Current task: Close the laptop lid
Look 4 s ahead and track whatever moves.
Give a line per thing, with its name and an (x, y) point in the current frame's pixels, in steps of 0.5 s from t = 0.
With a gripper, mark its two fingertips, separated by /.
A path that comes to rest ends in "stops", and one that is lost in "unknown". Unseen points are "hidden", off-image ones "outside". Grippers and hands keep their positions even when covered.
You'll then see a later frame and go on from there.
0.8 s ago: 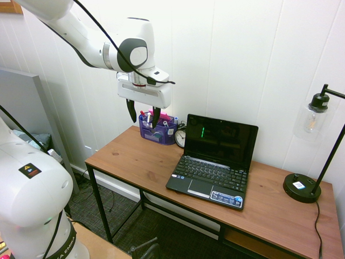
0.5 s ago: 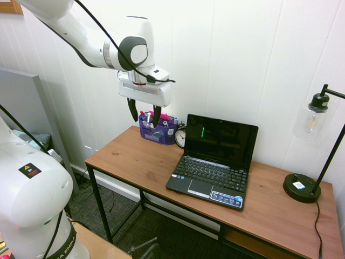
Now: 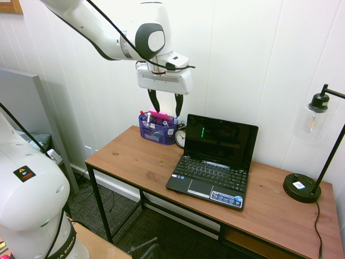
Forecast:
black laptop: (214, 161) (214, 161) (214, 161) (214, 161) (214, 161) (214, 161) (214, 163) (212, 171) (211, 175)
robot gripper: (158, 112)/(177, 117) (188, 106)/(207, 110) (198, 110)/(215, 114) (205, 114)/(223, 118) (208, 118)/(222, 122) (209, 121)/(217, 123) (210, 128)/(213, 128) (207, 143)/(210, 144) (206, 152)/(208, 153)

